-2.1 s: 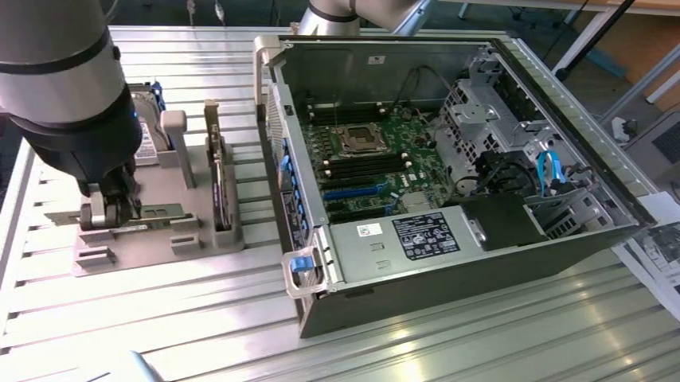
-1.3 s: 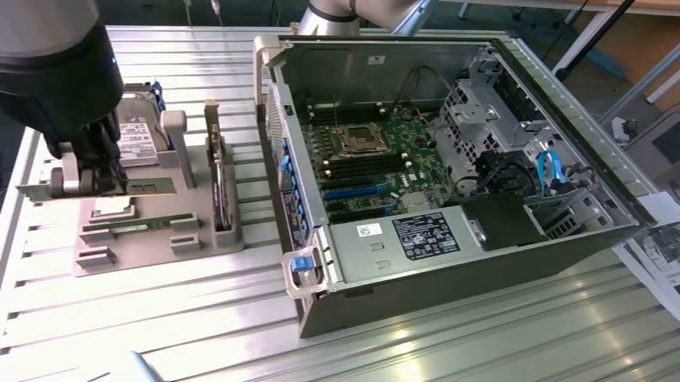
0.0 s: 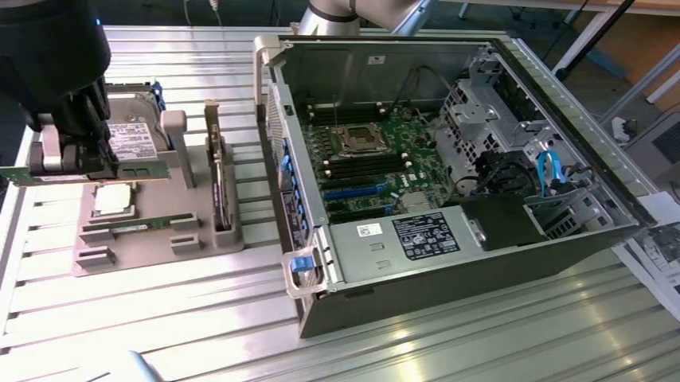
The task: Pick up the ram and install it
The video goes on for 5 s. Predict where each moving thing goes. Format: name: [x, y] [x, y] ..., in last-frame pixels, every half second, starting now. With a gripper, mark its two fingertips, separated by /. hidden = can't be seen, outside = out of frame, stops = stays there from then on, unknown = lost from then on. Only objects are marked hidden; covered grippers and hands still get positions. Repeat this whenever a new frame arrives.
green RAM stick: [84, 173] [114, 170] [145, 167] [170, 166] [204, 162] [240, 160] [267, 158] [292, 156] [322, 153] [348, 150] [370, 148]
black robot gripper: [76, 173]/[79, 164] [110, 171]/[111, 162] [146, 167]/[147, 159] [180, 166]/[181, 157] [221, 162]/[222, 154] [264, 160]/[265, 152] [293, 157]/[293, 150] [319, 155]/[319, 148] [348, 152]/[348, 144] [375, 149]/[374, 142] [398, 147]/[397, 140]

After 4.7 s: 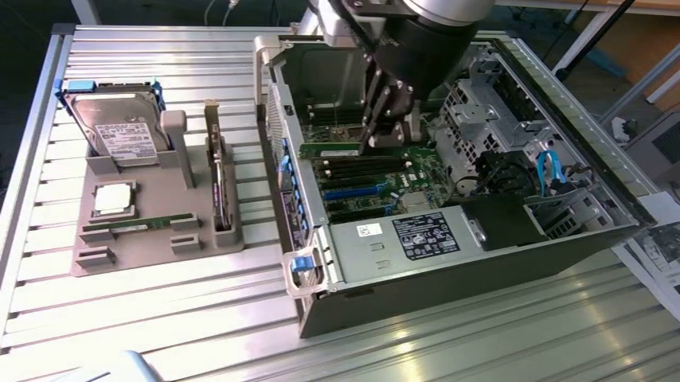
green RAM stick: [357, 150] [379, 148] [399, 146] [415, 145] [431, 144] [445, 142] [457, 141] [456, 141] [454, 141] [453, 141] [443, 145]
black robot gripper: [385, 149]/[384, 141] [407, 147]/[406, 139] [427, 145]/[426, 137] [443, 143]/[442, 136] [459, 142]/[458, 134] [473, 140]/[471, 133] [486, 139]/[483, 132] [484, 139]/[481, 132] [482, 139]/[479, 132] [480, 139]/[477, 132] [470, 143]/[467, 136]

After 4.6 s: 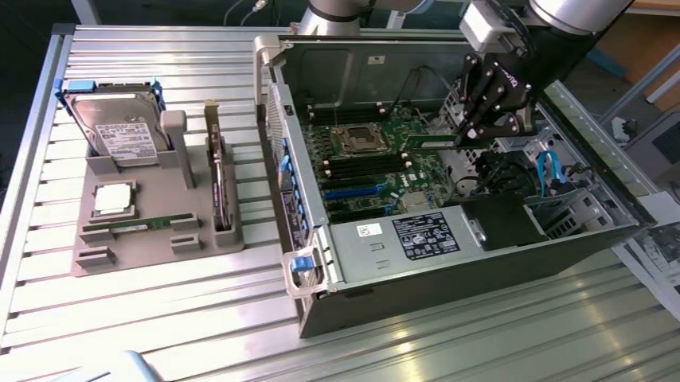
green RAM stick: [453, 141] [441, 146] [428, 151] [416, 155] [406, 160] [398, 165] [390, 166] [384, 165] [380, 163] [376, 162] [372, 163]
black robot gripper: [479, 139]/[477, 132] [467, 144]/[465, 137] [455, 149]/[453, 142] [443, 154]/[441, 147] [432, 159]/[430, 153] [424, 164]/[422, 158] [416, 166]/[414, 159] [408, 164]/[407, 157] [404, 161]/[403, 155] [400, 160]/[398, 154] [395, 160]/[394, 154]

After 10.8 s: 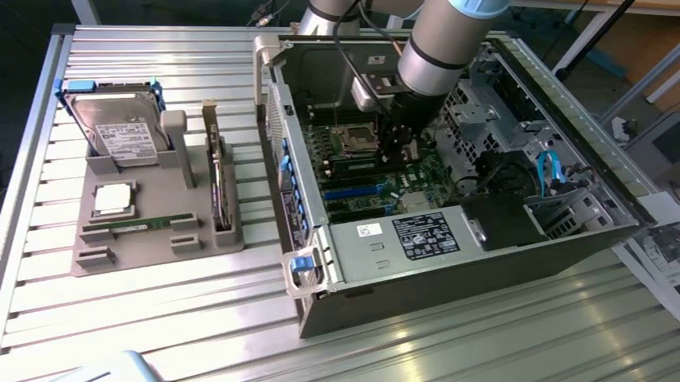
black robot gripper: [391, 163]/[390, 158] [392, 163]/[391, 158] [392, 164]/[391, 158] [393, 164]/[392, 159] [393, 165]/[392, 159] [395, 162]/[393, 155] [397, 156]/[395, 148] [400, 150]/[397, 141] [403, 144]/[399, 134] [412, 144]/[408, 134] [420, 144]/[417, 134]

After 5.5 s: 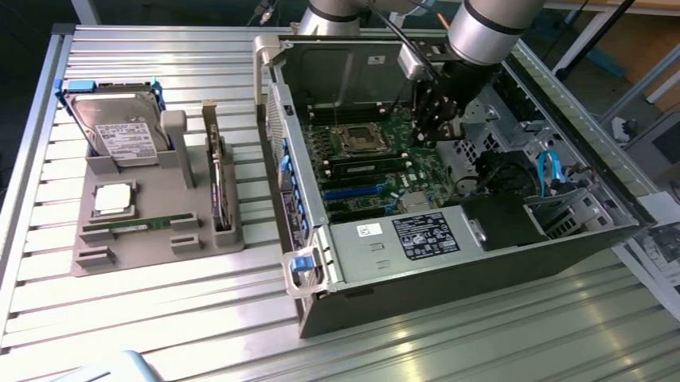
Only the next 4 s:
black robot gripper: [429, 143]/[426, 135] [432, 143]/[429, 135] [434, 143]/[432, 136] [437, 143]/[435, 137] [433, 146]/[431, 140] [428, 149]/[427, 144] [424, 152]/[423, 147] stops

